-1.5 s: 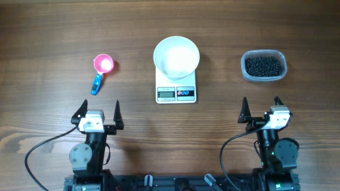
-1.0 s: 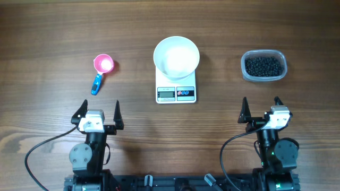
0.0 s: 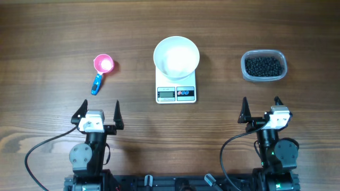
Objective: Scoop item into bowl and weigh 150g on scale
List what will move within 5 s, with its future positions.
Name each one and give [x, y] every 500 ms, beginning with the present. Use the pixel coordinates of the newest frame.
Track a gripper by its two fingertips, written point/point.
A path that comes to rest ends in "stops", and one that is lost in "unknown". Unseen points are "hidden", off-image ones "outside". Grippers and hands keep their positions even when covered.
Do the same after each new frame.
robot's left gripper: [87, 101]/[117, 102] [87, 101]/[117, 102] [87, 101]/[117, 102] [87, 101]/[117, 102] [87, 101]/[117, 102] [87, 101]/[117, 102] [87, 101]/[117, 102] [87, 99]/[116, 101] [88, 85]/[117, 88] [96, 51]/[123, 54] [86, 55]/[106, 57]
robot's right gripper: [245, 98]/[274, 97] [245, 98]/[274, 97] [245, 98]/[274, 97] [245, 98]/[274, 97] [245, 98]/[274, 97] [245, 98]/[274, 97] [245, 98]/[274, 97] [239, 100]/[267, 96] [233, 97]/[261, 89] [228, 80]/[255, 77] [210, 83]/[227, 83]

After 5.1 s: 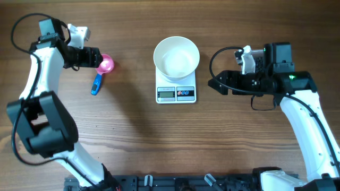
pink scoop with blue handle: [102, 71] [103, 70] [103, 70] [93, 40] [137, 68] [153, 74] [148, 73] [149, 73] [157, 72] [196, 68] [248, 64]
robot's left gripper: [86, 58]/[103, 60] [97, 65]/[106, 66] [100, 64]/[101, 64] [90, 45]/[90, 45] [132, 77]/[132, 77] [145, 86]/[145, 86] [140, 84]/[140, 84] [140, 89]/[140, 80] [141, 84]/[145, 67] [135, 66]/[148, 56] [163, 83]/[163, 83]
robot's right gripper: [210, 83]/[227, 84] [210, 84]/[226, 85] [210, 84]/[227, 85] [193, 69]/[206, 68] [157, 76]/[171, 76] [157, 77]/[165, 80] [159, 77]/[164, 79] [161, 78]/[162, 78] [167, 73]/[168, 73] [203, 71]/[204, 71] [273, 72]/[274, 72]

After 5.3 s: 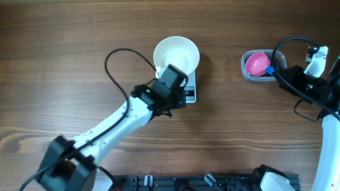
pink scoop with blue handle: [262, 66] [262, 67] [262, 67] [262, 67] [262, 67] [262, 68] [262, 68] [262, 69] [265, 64] [280, 50] [286, 45]
robot's left gripper: [178, 97]/[178, 97] [180, 95]/[180, 95] [179, 91]/[179, 91] [179, 91]/[179, 91] [180, 92]/[180, 92] [180, 93]/[180, 93] [180, 92]/[180, 92] [174, 91]/[174, 91] [153, 90]/[153, 90] [146, 86]/[146, 86] [146, 69]/[146, 69]
robot's right gripper: [275, 73]/[276, 73] [274, 74]/[275, 74] [274, 74]/[275, 74] [274, 74]/[275, 75] [274, 74]/[275, 75] [274, 74]/[275, 75] [274, 75]/[274, 76] [274, 76]/[275, 76] [277, 72]/[277, 72] [286, 62]/[286, 62] [294, 52]/[294, 52]

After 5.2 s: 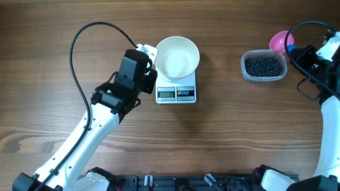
pink scoop with blue handle: [286, 46] [291, 35] [294, 32] [294, 32] [290, 36] [282, 44] [270, 58] [265, 59] stops
robot's left gripper: [146, 68]/[146, 68] [135, 62]/[135, 62] [135, 62]/[135, 62] [136, 61]/[136, 61] [149, 73]/[149, 73] [148, 76]/[148, 76] [133, 69]/[153, 85] stops
robot's right gripper: [294, 51]/[294, 52] [301, 41]/[301, 41] [302, 39]/[302, 40] [302, 39]/[302, 40] [300, 41]/[301, 42] [291, 50]/[292, 51] [280, 64]/[281, 64] [277, 64]/[278, 65] stops

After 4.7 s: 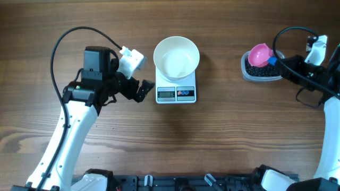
pink scoop with blue handle: [265, 57] [265, 57] [266, 56] [265, 56] [263, 57] [261, 57] [260, 57] [260, 57] [260, 58] [264, 59] [272, 60]
robot's right gripper: [277, 63]/[278, 63] [277, 62]/[278, 63] [278, 61]/[278, 62] [278, 61]/[278, 62] [278, 61]/[278, 62] [270, 62]/[271, 62] [270, 62]/[271, 62] [270, 62]/[271, 62] [270, 62]/[271, 62] [273, 68]/[274, 69] [281, 63]/[282, 63]

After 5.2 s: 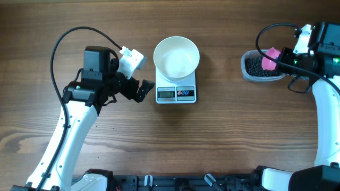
pink scoop with blue handle: [275, 60] [274, 60] [273, 60] hidden hidden hidden hidden hidden [264, 69] [262, 69] [275, 69]
robot's left gripper: [133, 69]/[153, 85] [133, 72]/[152, 88] [137, 75]/[153, 96] stops
robot's right gripper: [281, 61]/[282, 62] [280, 62]/[281, 62] [279, 62]/[280, 62] [284, 64]/[285, 64] [279, 60]/[280, 60] [278, 60]/[279, 59] [275, 63]/[276, 62] [259, 70]/[261, 70] [266, 75]/[267, 75] [264, 74]/[265, 74] [288, 77]/[289, 77]

